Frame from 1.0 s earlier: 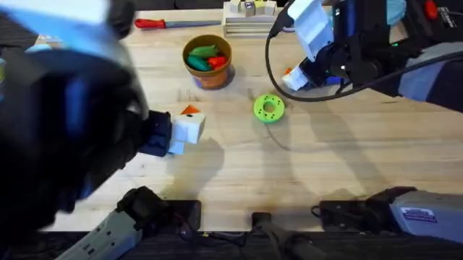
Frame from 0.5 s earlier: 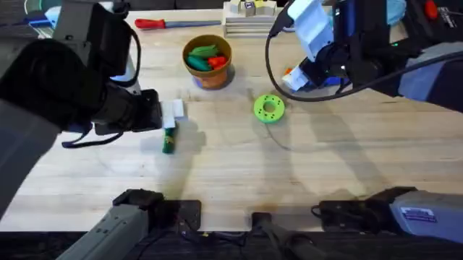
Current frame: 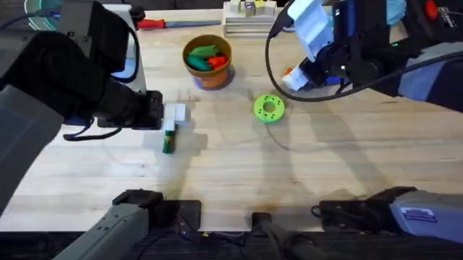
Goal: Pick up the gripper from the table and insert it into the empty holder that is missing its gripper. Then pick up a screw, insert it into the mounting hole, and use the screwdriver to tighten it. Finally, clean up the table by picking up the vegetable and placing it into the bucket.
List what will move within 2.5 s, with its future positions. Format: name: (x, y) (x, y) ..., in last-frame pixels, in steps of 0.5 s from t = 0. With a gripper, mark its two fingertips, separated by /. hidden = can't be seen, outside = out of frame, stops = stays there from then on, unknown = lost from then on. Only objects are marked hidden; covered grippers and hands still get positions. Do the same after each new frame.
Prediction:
dark green toy vegetable: (169, 139) (169, 139) (169, 139) (178, 106) (187, 73) (196, 40)
left gripper: (178, 121)/(135, 122) (182, 134)/(144, 135) (186, 140)/(152, 143) (191, 107)/(165, 110) (196, 74)/(177, 76) (201, 41)/(190, 43)

